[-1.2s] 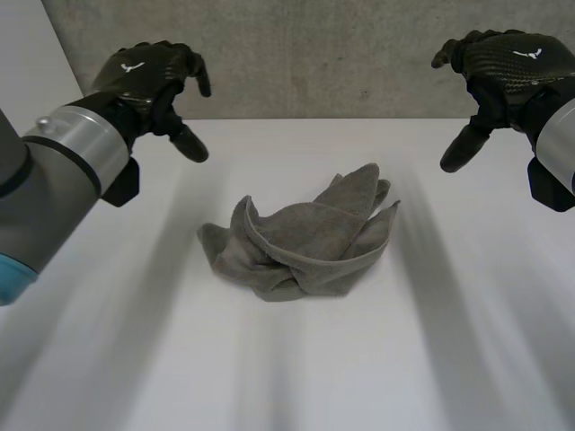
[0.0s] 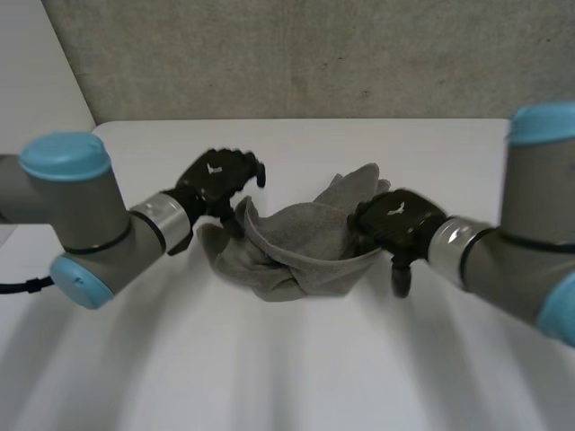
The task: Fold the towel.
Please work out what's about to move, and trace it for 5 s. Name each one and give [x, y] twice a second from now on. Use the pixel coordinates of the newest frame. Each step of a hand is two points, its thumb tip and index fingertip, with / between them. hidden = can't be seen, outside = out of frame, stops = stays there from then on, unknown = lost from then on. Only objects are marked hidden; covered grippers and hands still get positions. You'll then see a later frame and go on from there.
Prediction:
gray towel: [304, 241] [299, 123] [290, 131] [279, 221] [274, 245] [265, 244] [262, 247] [260, 248] [264, 243] [298, 245] [298, 247]
left black-gloved robot hand: [239, 234]/[261, 185] outside outside [197, 256]/[210, 235] [193, 258]/[204, 235] [155, 250]/[172, 201] [146, 245]/[165, 198] [146, 244]/[167, 201] [156, 244]/[177, 183] [179, 235]/[197, 173] [187, 284]/[201, 238]
right black-gloved robot hand: [401, 294]/[353, 249] outside outside [381, 266]/[367, 244] [385, 304]/[363, 254] [374, 313]/[356, 259] [355, 328]/[331, 270] [338, 337]/[310, 285] [364, 304]/[346, 284] [475, 253]/[464, 241] [468, 267]/[455, 252]

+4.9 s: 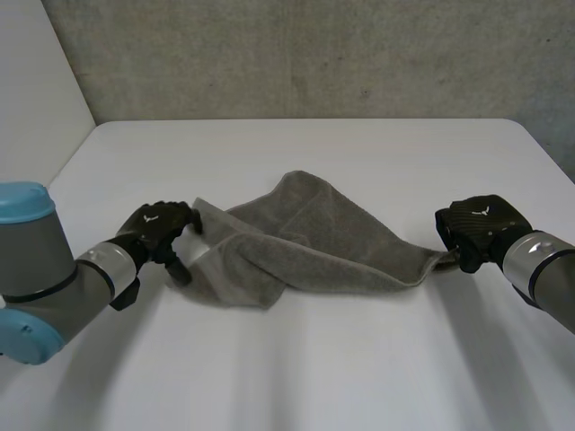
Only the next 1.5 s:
left black-gloved robot hand: [185, 281]/[199, 231] [196, 295]/[209, 266] [194, 303]/[206, 269] [181, 308]/[190, 271]
right black-gloved robot hand: [467, 268]/[455, 253] [470, 263]/[458, 249] [478, 258]/[466, 243] [475, 262]/[463, 248]

